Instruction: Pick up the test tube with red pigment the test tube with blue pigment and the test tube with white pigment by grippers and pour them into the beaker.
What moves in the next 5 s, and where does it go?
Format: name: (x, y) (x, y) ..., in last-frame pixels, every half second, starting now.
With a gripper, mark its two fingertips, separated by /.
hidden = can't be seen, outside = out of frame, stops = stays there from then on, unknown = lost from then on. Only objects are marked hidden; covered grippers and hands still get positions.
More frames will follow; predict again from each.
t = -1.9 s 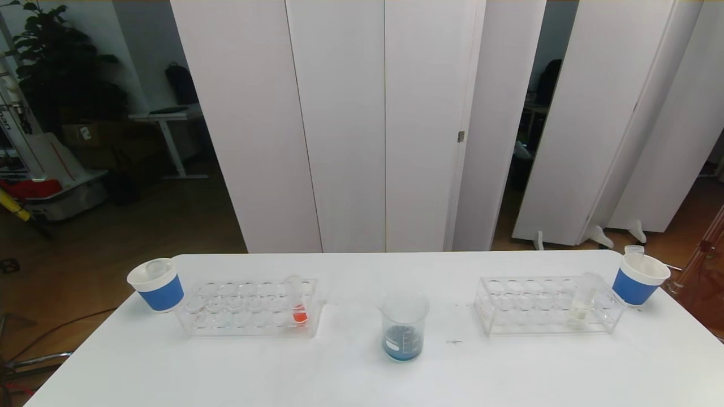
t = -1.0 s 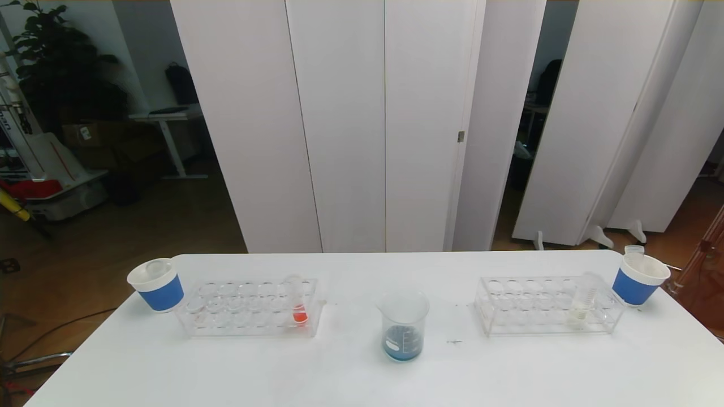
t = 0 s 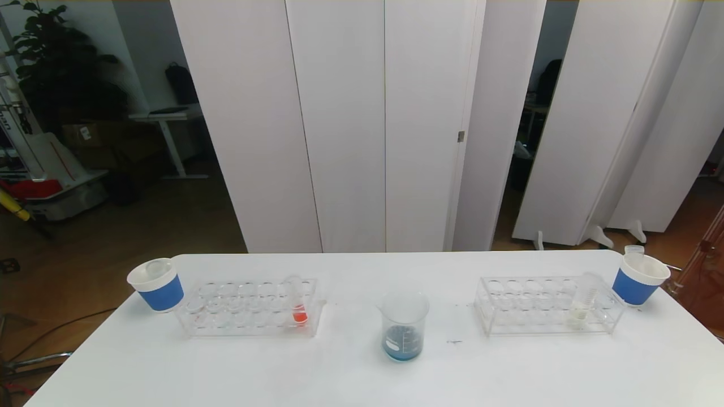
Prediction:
left gripper: outside outside outside outside outside outside outside outside (173, 256)/(241, 261) (208, 280)/(270, 286) (229, 286)/(287, 291)

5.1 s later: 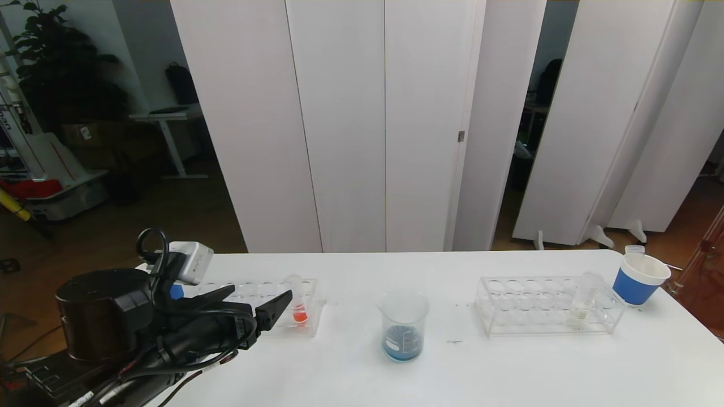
test tube with red pigment: (296, 301) (296, 301) (296, 301) (296, 301) (296, 301) (296, 301) (295, 300) (295, 297) (293, 291) (291, 275) (285, 253)
left gripper: (234, 286)/(291, 292) (249, 289)/(303, 292) (262, 291)/(315, 292) (266, 289)/(317, 288) (269, 287)/(319, 286) (279, 290)/(313, 288) (285, 291)/(309, 288) (284, 289)/(309, 286) (282, 284)/(307, 279) (280, 266)/(306, 262) (272, 244)/(301, 241)

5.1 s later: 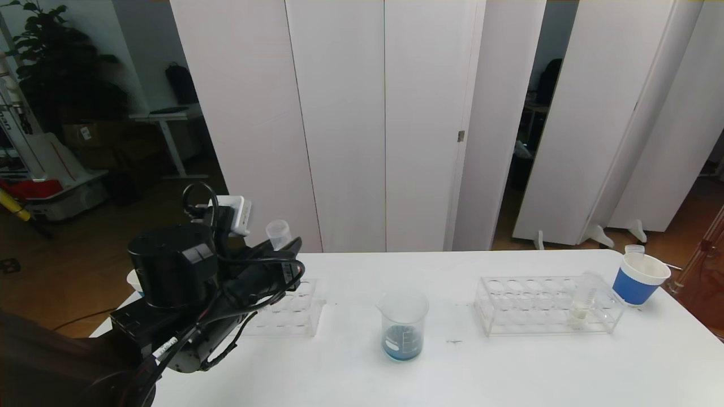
test tube with red pigment: (284, 250) (302, 235) (319, 221) (339, 208) (382, 228) (383, 233) (384, 239) (377, 234) (374, 240) (374, 245) (378, 251)
left gripper: (271, 241)/(300, 239) (289, 225)/(319, 226) (307, 208)/(338, 214) (327, 195)/(359, 204) (372, 215)/(402, 230) (378, 219)/(401, 237) (385, 224)/(400, 244) (381, 217)/(387, 244) (380, 224)/(379, 252) (381, 232)/(377, 260) (385, 239)/(379, 266)

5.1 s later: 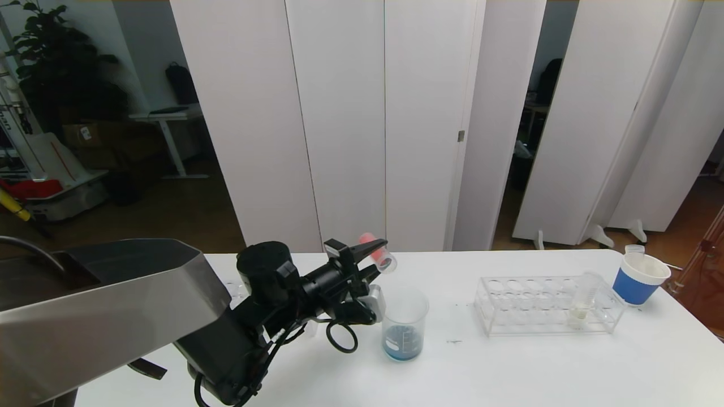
test tube with red pigment: (379, 253) (383, 252) (386, 251) (387, 251) (387, 250) (388, 247) (387, 244) (384, 242) (376, 235) (355, 217) hidden
left gripper: (386, 241)/(380, 268) (390, 241)/(383, 267) (394, 241)/(386, 267) (396, 241)/(387, 266) (397, 241)/(387, 266) (398, 238)/(387, 263) (397, 235)/(386, 260) (394, 233)/(382, 258) (385, 224)/(376, 250) (354, 199)/(359, 225) (309, 183)/(328, 203)

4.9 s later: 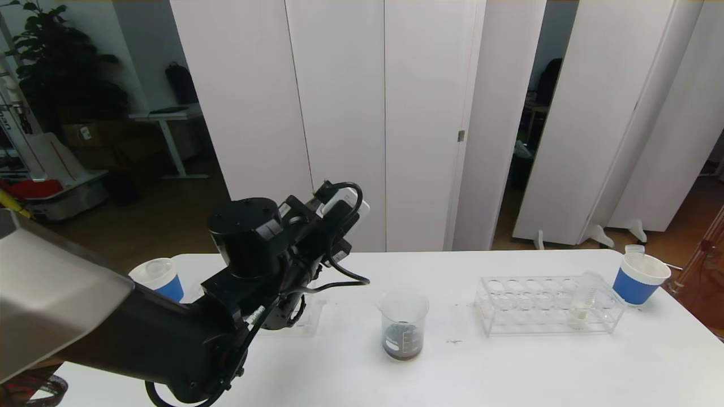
left gripper: (328, 183)/(344, 207) (259, 181)/(284, 192) (210, 181)/(238, 187) (162, 181)/(189, 183) (107, 189)/(134, 187) (67, 202)/(93, 197) (61, 223)/(85, 216) (94, 251)/(116, 242) (115, 269)/(135, 260) (123, 280)/(144, 270) (123, 282)/(150, 270)

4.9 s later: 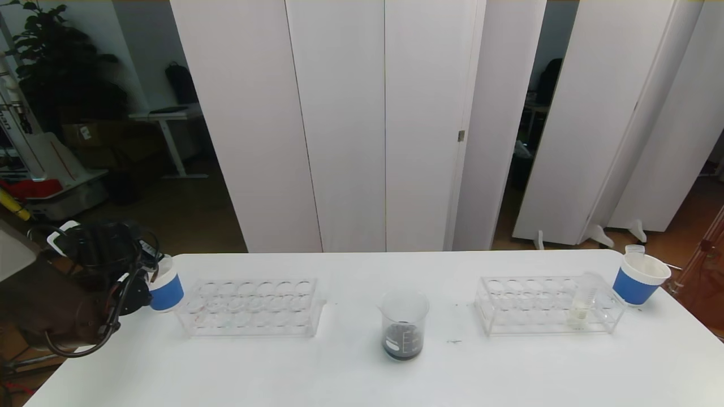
left gripper: (126, 283)/(149, 272) (116, 280)/(154, 264) (102, 267)/(150, 249) (73, 236)/(127, 222) (0, 242)/(40, 226) outside outside outside outside outside outside

